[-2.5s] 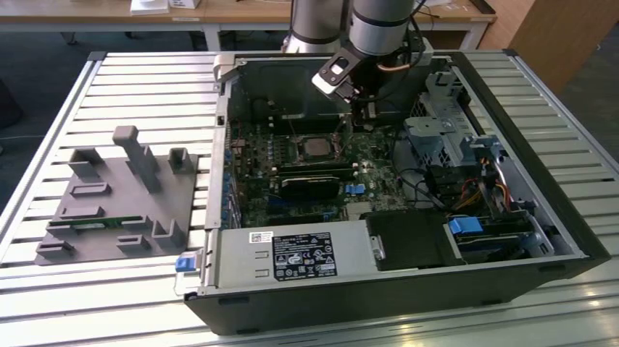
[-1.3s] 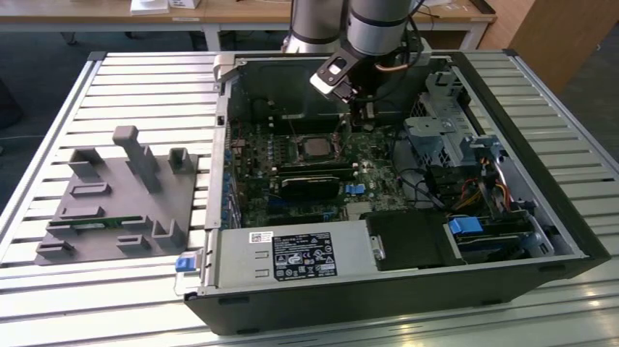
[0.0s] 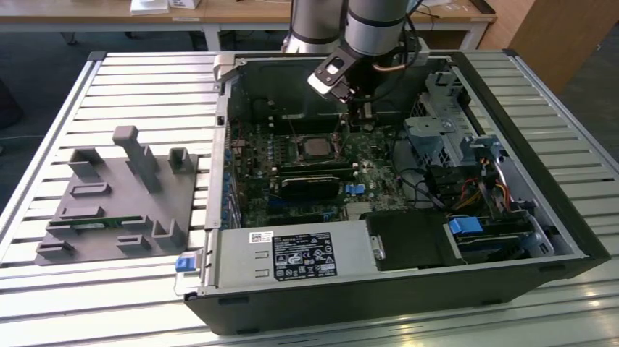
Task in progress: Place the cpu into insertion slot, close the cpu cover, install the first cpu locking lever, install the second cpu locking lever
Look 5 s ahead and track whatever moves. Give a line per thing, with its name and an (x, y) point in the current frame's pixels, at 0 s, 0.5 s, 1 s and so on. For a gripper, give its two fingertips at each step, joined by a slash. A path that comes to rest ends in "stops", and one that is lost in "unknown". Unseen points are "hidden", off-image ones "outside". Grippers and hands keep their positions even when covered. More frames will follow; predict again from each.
metal cpu cover: (341, 132) (341, 132) (340, 132) (339, 132) (338, 132) (336, 132) (335, 132) (331, 135) (326, 139) (322, 142) (318, 146)
gripper: (351, 137)/(351, 137) (350, 137)/(350, 137) (349, 137)/(349, 137) (348, 137)/(348, 137) (346, 137)/(346, 137) (345, 137)/(345, 137) (344, 137)/(344, 137) (343, 137)/(343, 137) (343, 137)/(342, 137) (341, 137)/(341, 137) (337, 139)/(337, 139)

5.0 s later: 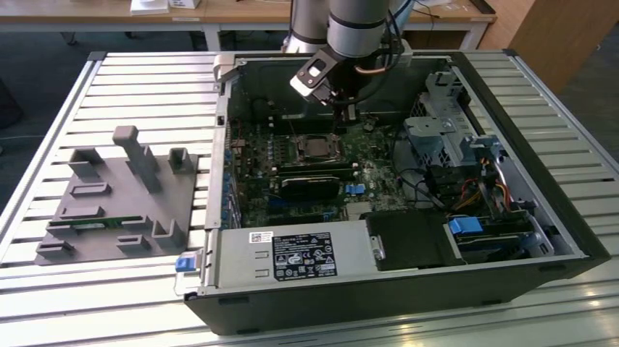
gripper: (337, 139)/(337, 139) (336, 143)/(335, 143) (329, 145)/(329, 145) (324, 146)/(324, 146) (321, 147)/(321, 147) (315, 149)/(315, 148) (312, 149)/(312, 149) (310, 151)/(310, 151) stops

